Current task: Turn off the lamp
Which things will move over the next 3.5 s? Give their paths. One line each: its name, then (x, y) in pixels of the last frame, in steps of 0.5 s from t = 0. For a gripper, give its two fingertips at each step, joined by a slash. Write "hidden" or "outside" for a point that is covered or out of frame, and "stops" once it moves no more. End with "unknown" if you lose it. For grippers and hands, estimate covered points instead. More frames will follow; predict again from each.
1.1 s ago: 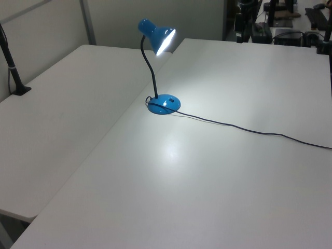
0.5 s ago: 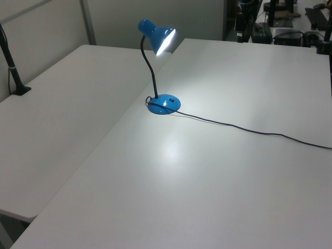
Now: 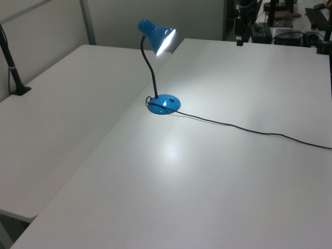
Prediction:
gripper: (247, 39)/(240, 46) (224, 56)/(224, 56) (197, 72)/(196, 72) (179, 86)/(179, 87) (173, 94)/(173, 94) (172, 100)/(172, 100) (172, 100)/(172, 100) (174, 103)/(174, 103)

